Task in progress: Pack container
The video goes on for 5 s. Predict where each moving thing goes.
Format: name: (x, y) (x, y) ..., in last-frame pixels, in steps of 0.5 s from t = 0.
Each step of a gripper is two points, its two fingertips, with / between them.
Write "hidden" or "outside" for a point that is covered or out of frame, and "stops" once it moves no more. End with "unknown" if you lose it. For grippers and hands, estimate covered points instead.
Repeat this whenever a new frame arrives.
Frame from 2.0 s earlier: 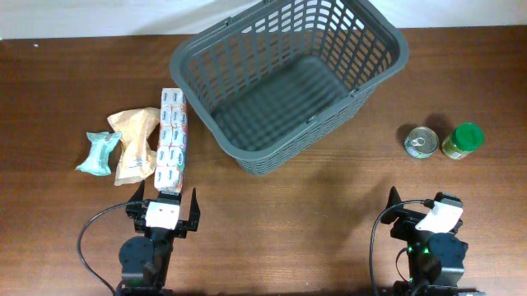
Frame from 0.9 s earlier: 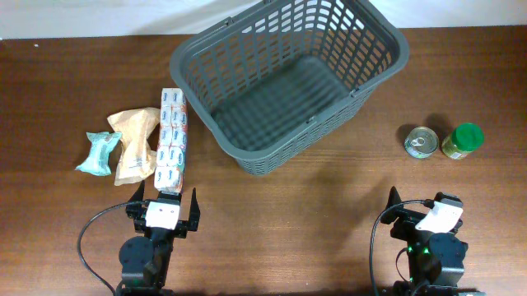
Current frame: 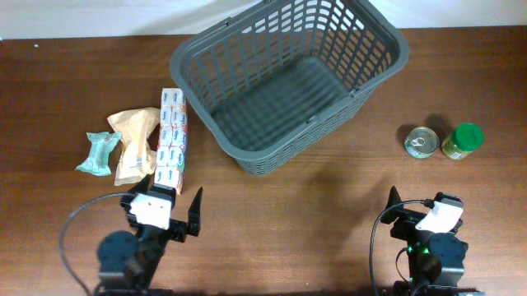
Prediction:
grey plastic basket: (289, 81) (289, 81) (289, 81) (289, 81) (289, 81) (289, 81) (289, 78) (290, 76) (296, 73) (302, 71) (306, 70)
robot's left gripper: (154, 176)/(199, 189) (125, 129)/(181, 145) (140, 112)/(191, 126) (165, 123)/(191, 132) (216, 146)/(216, 146) (269, 187)/(269, 187) (274, 180)/(274, 180) (267, 174)/(267, 174) (262, 171)/(262, 171) (239, 157)/(239, 157) (224, 141)/(224, 141)
robot's right gripper: (395, 189)/(436, 200) (373, 181)/(405, 184) (397, 123)/(446, 113) (415, 64)/(429, 66) (406, 49)/(406, 49) (367, 56)/(367, 56) (369, 60)/(369, 60) (384, 59)/(384, 59) (379, 75)/(379, 75) (380, 82)/(380, 82) (378, 89)/(378, 89)

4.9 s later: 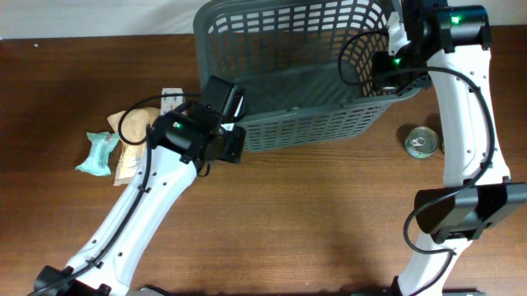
tissue multipack: (171, 141) (171, 141) (171, 141) (171, 141) (171, 141) (171, 141) (172, 141) (174, 140) (184, 102) (261, 30) (315, 9)
robot's left gripper: (225, 141)/(225, 141) (226, 144)/(226, 144) (240, 138)/(240, 138) (242, 125)/(242, 125) (214, 116)/(231, 121) (112, 104)/(153, 106) (153, 119)/(182, 124) (176, 148)/(190, 150) (161, 89)/(168, 91) outside/(254, 9) (311, 13)/(310, 22)
robot's right gripper: (379, 88)/(379, 88) (377, 89)/(378, 89) (377, 89)/(377, 89) (373, 96)/(374, 96) (389, 55)/(390, 55) outside outside stops

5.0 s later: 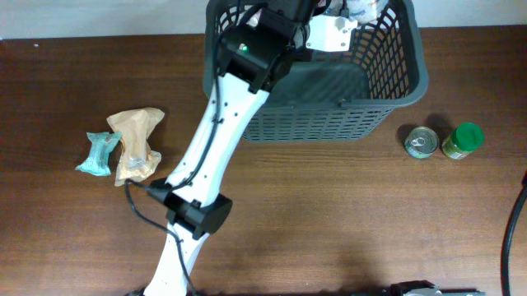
tissue multipack: (317, 10) (304, 52) (303, 76) stops
tan paper pouch: (135, 145) (135, 145) (135, 145) (135, 145) (135, 145) (135, 144) (136, 143) (136, 144) (154, 37) (313, 33) (332, 85)
robot's left gripper: (308, 12)/(307, 21) (300, 53)/(299, 60) (303, 33)/(303, 74) (124, 17)/(181, 44) (113, 121)/(152, 117) (128, 146)/(163, 142) (125, 148)/(161, 144) (141, 149)/(141, 149) (159, 1)/(159, 1) (308, 31)/(308, 31) (348, 87)/(348, 88)

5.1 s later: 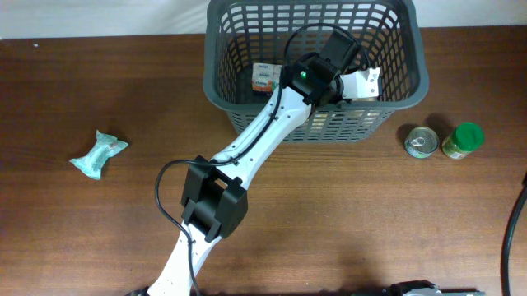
teal packet: (99, 155) (99, 155) (99, 155) (99, 155) (99, 155) (101, 149) (124, 101) (240, 67) (284, 79) (267, 123) (267, 123)
robot's left gripper: (345, 78)/(347, 100) (222, 0)/(261, 34) (100, 61)/(140, 66) (77, 144)/(108, 144) (86, 138)/(109, 150) (105, 157)/(115, 163) (114, 87)/(116, 88) (237, 10)/(238, 12) (286, 88)/(286, 89) (267, 35)/(285, 75) outside/(181, 8)

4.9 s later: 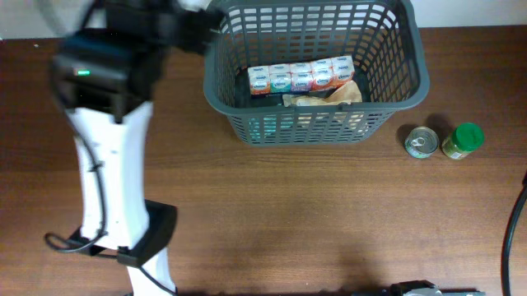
green-lidded jar: (462, 141) (462, 141) (462, 141) (462, 141) (462, 141) (462, 141) (460, 140) (476, 94) (465, 43) (368, 83) (347, 91)
robot's left gripper: outside/(206, 9) (65, 72)/(115, 68) (85, 93)/(130, 88) stops
robot's right gripper: outside (519, 95)/outside (501, 93)/outside (473, 110)/(508, 135) (451, 124)/(482, 148) (443, 132)/(471, 154) (449, 135)/(466, 149) (492, 82)/(512, 97) (400, 33)/(429, 33) (342, 84)/(363, 84) (348, 38)/(386, 38)

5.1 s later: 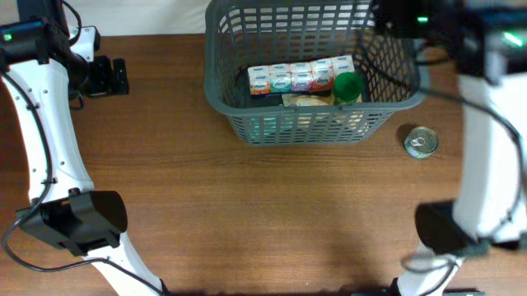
small tin can: (421, 142) (421, 142) (421, 142) (421, 142) (421, 142) (420, 142) (417, 144) (446, 92) (416, 49) (327, 74) (301, 96)
robot's right gripper: (383, 6)/(436, 6) (518, 68)/outside (413, 131)/(448, 148) (408, 125)/(442, 139) (403, 133)/(433, 146) (406, 135)/(430, 145) (406, 137)/(427, 147) (463, 75)/(486, 89) (382, 38)/(412, 34) (313, 81)/(335, 76) (299, 102)/(320, 96)

